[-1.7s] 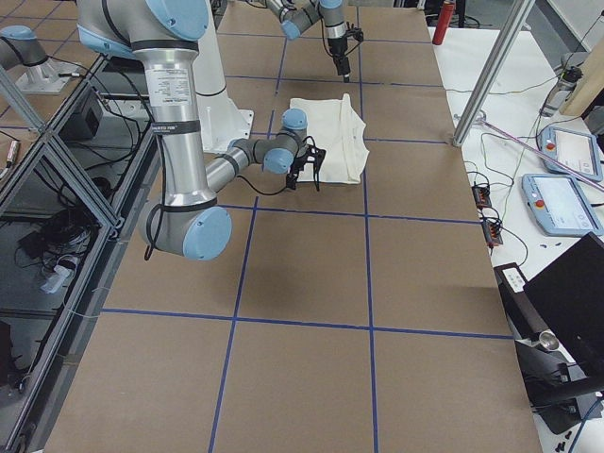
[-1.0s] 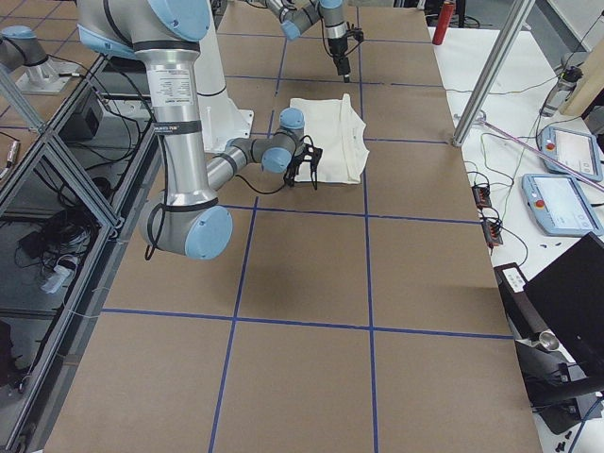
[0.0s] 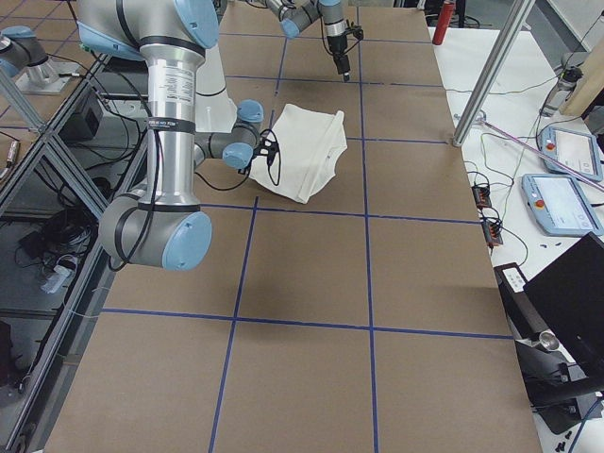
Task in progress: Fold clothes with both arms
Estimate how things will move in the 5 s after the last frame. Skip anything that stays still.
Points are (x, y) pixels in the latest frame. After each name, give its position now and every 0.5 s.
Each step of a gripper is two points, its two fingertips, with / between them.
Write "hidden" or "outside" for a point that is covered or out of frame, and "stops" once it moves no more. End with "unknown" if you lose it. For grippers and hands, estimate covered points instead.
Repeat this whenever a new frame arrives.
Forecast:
cream cloth garment: (301, 152) (290, 155) (286, 157) (286, 157) (286, 157) (286, 157) (286, 156) (293, 149) (315, 141) (329, 137) (340, 135)
robot's left gripper: (341, 76)/(346, 82) (339, 77)/(345, 83) (310, 94)/(317, 102) (288, 103)/(294, 111) (281, 106)/(287, 114) (280, 111)/(282, 114) (281, 112)/(281, 112) (307, 103)/(307, 104) (346, 99)/(346, 99) (381, 107)/(381, 108) (392, 112)/(393, 112)
robot's right gripper: (249, 173)/(249, 174) (232, 172)/(230, 177) (261, 149)/(252, 168) (277, 139)/(268, 158) (280, 139)/(271, 159) (280, 139)/(272, 159) (281, 139)/(273, 158) (283, 136)/(274, 156) (286, 137)/(277, 157) (290, 140)/(281, 160) (290, 140)/(281, 160)

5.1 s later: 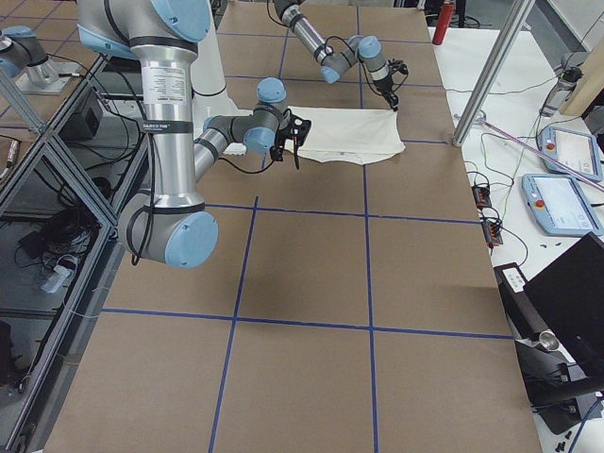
robot's left gripper: (394, 110)/(394, 111) (384, 87)/(391, 94) (351, 70)/(355, 77) (334, 63)/(337, 69) (332, 63)/(335, 69) (332, 64)/(335, 71) (332, 65)/(334, 71) (332, 65)/(334, 71) (330, 66)/(333, 73) (328, 68)/(330, 75) (327, 69)/(329, 76)
robot's right gripper: (290, 140)/(281, 160) (296, 143)/(288, 162) (300, 136)/(295, 152) (288, 131)/(287, 146) (284, 133)/(286, 147) (284, 140)/(287, 152) (284, 142)/(287, 154) (285, 144)/(288, 156) (287, 146)/(290, 157) (292, 150)/(295, 161) (293, 153)/(296, 164)

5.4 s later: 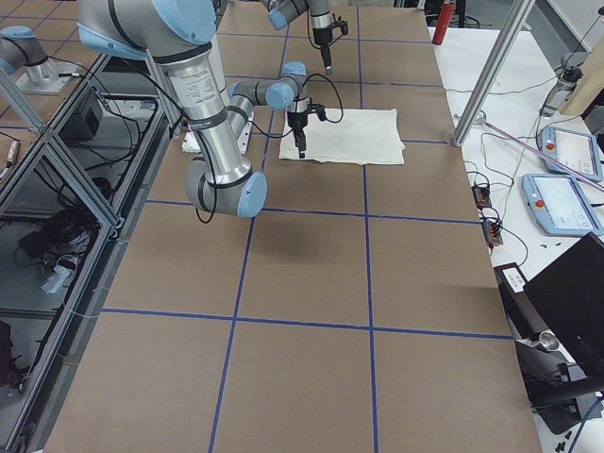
robot's left gripper: (327, 69)/(329, 76) (322, 74)/(325, 81) (293, 95)/(300, 101) (279, 102)/(287, 110) (282, 105)/(290, 112) (285, 108)/(292, 114) (289, 110)/(292, 113) (289, 111)/(292, 113) (289, 112)/(290, 113) stops
robot's right gripper: (301, 146)/(306, 157) (314, 133)/(320, 145) (310, 123)/(315, 138) (309, 124)/(314, 139) (310, 124)/(314, 139) (311, 125)/(315, 139) (311, 125)/(315, 139) (311, 125)/(315, 140) (310, 126)/(315, 141) (309, 127)/(312, 141) (298, 125)/(292, 140)

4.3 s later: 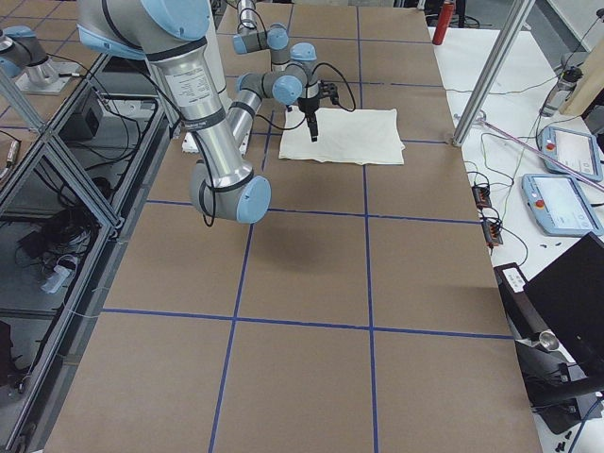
robot's right gripper: (310, 127)/(314, 141) (304, 126)/(303, 141) (294, 125)/(284, 139) (294, 133)/(282, 147) (293, 140)/(280, 153) (294, 142)/(280, 154) (294, 144)/(280, 156) (293, 145)/(281, 156) (291, 147)/(283, 154) (289, 149)/(289, 150) (288, 145)/(288, 145)

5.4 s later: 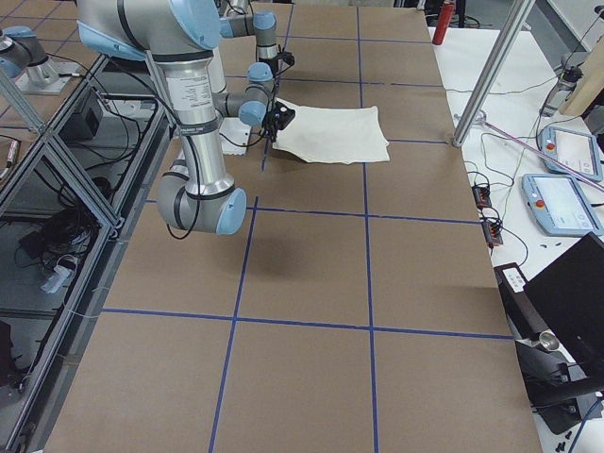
cream cloth garment: (331, 134) (320, 132) (327, 133) (337, 135) (341, 135) stops
robot's left gripper: (270, 103)/(270, 103) (258, 97)/(258, 97) (275, 92)/(275, 92) (319, 85)/(319, 85) (346, 94)/(347, 94) (356, 101)/(357, 101) (367, 90)/(374, 94) (359, 87)/(365, 90) (341, 98)/(347, 96) (344, 105)/(349, 101) (337, 115)/(341, 111)
robot's right gripper: (272, 139)/(271, 140) (265, 130)/(265, 131) (292, 124)/(291, 124) (333, 128)/(333, 128) (359, 138)/(359, 138) (368, 134)/(365, 140) (385, 122)/(373, 139) (389, 119)/(378, 136) (395, 121)/(385, 139) (397, 127)/(388, 146) (399, 131)/(390, 150)

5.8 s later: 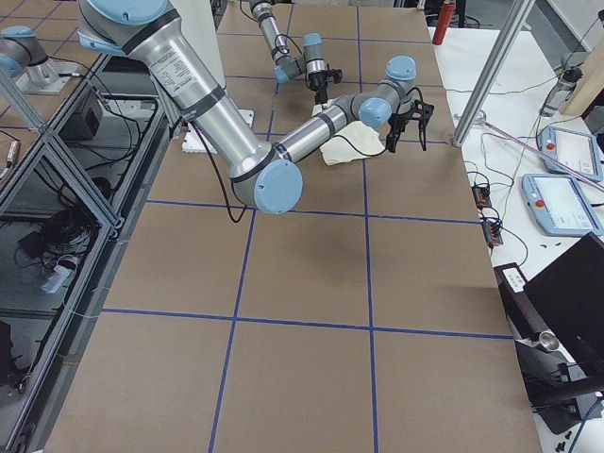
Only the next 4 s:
robot's left gripper: (323, 120)/(326, 116) (308, 121)/(311, 118) (294, 114)/(295, 111) (293, 98)/(294, 96) (325, 59)/(324, 62) (362, 7)/(356, 18) outside outside outside
robot's right gripper: (401, 133)/(392, 152) (401, 133)/(392, 152) (401, 133)/(392, 152) (402, 135)/(393, 154) (397, 155)/(394, 175) (384, 212)/(391, 236) (357, 265)/(367, 296) (338, 283)/(347, 316) (329, 288)/(334, 321)

